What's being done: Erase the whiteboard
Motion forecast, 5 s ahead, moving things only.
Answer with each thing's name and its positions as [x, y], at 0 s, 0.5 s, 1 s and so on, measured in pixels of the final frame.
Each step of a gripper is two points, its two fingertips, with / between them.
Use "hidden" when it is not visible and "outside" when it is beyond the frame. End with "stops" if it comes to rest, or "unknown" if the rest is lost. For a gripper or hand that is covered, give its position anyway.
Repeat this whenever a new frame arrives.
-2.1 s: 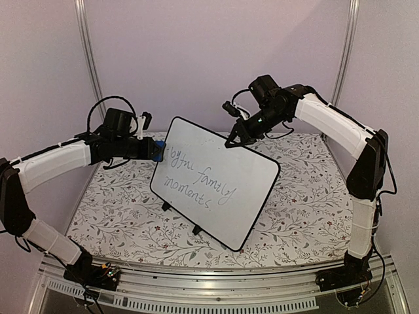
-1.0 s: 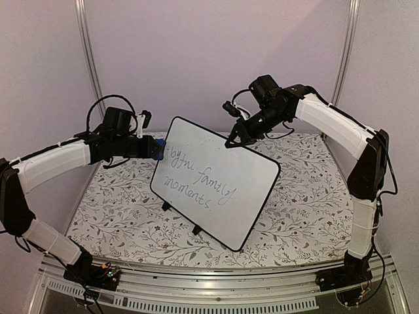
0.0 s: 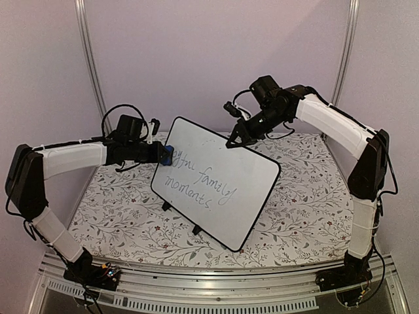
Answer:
blue eraser: [167, 156] [168, 159] [168, 160] [169, 160] [169, 159] [168, 158] [169, 158] [168, 161] [167, 165] [166, 169] [169, 159]
robot's left gripper: [165, 154]/[168, 154] [166, 159]/[168, 159] [166, 158]/[169, 158] [167, 158]/[169, 158] [167, 157]/[169, 157] [166, 155]/[168, 155] [168, 157]/[170, 156] [168, 171]/[170, 170] [170, 150]/[172, 150] [164, 166]/[166, 166] [166, 162]/[169, 161]

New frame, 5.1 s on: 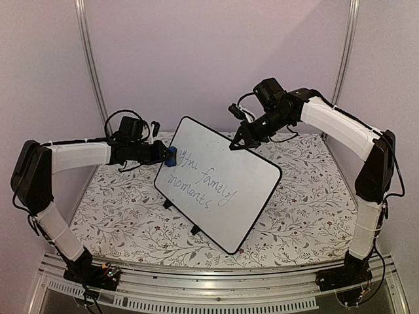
blue eraser: [170, 156] [169, 161] [169, 164] [170, 162] [169, 160] [169, 155] [168, 163] [171, 168] [174, 167] [177, 161] [176, 166]
robot's left gripper: [168, 155]/[171, 155] [166, 165]/[169, 165] [170, 154]/[172, 153] [167, 164]/[170, 163] [168, 159]/[170, 158] [167, 160]/[169, 159] [166, 164]/[168, 163] [174, 153]/[176, 153] [171, 172]/[174, 172] [179, 151]/[181, 150] [171, 176]/[174, 176]

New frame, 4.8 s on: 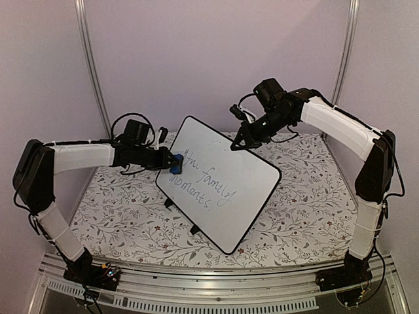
blue eraser: [176, 164] [174, 171] [179, 160] [178, 171] [181, 162] [185, 156] [184, 167] [188, 159] [188, 166] [190, 162] [188, 178]
robot's left gripper: [175, 163]/[178, 163] [171, 176]/[174, 176] [180, 156]/[182, 155] [177, 172]/[180, 172] [182, 155]/[185, 155] [183, 157]/[185, 157] [181, 170]/[183, 170] [189, 152]/[191, 151] [184, 173]/[186, 173] [190, 158]/[192, 158] [186, 180]/[188, 180]

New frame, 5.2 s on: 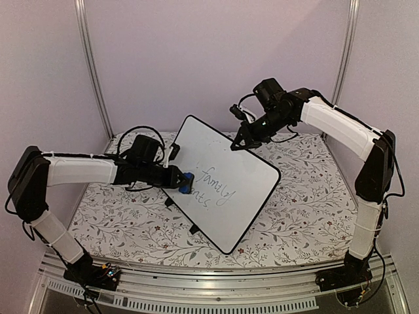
blue eraser: [187, 183] [190, 178] [191, 182] [195, 178] [201, 177] [202, 183] [210, 173] [202, 186] [190, 191] [195, 183] [200, 176]
robot's left gripper: [185, 182]/[188, 182] [195, 158]/[197, 158] [189, 184]/[192, 184] [197, 174]/[199, 174] [199, 181]/[202, 181] [201, 183]/[204, 183] [211, 169]/[214, 169] [201, 187]/[203, 187] [187, 190]/[189, 190] [191, 188]/[194, 188] [198, 175]/[201, 175]

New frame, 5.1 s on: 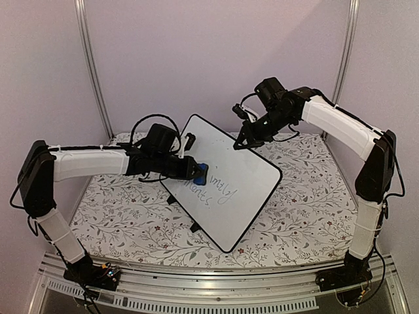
blue eraser: [200, 175] [208, 167] [206, 179] [204, 191] [204, 192] [208, 176] [210, 173] [211, 187] [211, 195] [209, 201] [210, 206]
robot's left gripper: [200, 173]/[202, 173] [209, 165]/[211, 165] [205, 188]/[208, 188] [203, 195]/[206, 196] [205, 193]/[207, 193] [206, 176]/[209, 176] [209, 166]/[211, 167] [210, 191]/[213, 192] [210, 193]/[212, 194] [213, 184]/[216, 185] [208, 206]/[210, 207]

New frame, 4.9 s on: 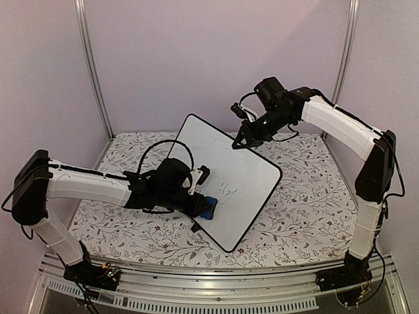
blue eraser: [208, 208] [219, 194] [215, 201] [213, 209] [227, 198] [214, 218] [227, 220] [234, 219] [219, 232] [227, 209] [233, 193]
robot's left gripper: [207, 207]/[210, 208] [218, 192]/[221, 193] [213, 198]/[216, 200] [209, 210]/[212, 211] [229, 190]/[232, 191] [208, 220]/[211, 221] [224, 216]/[227, 218] [234, 214]/[236, 215] [217, 229]/[219, 230] [234, 196]/[237, 197] [222, 204]/[224, 205]

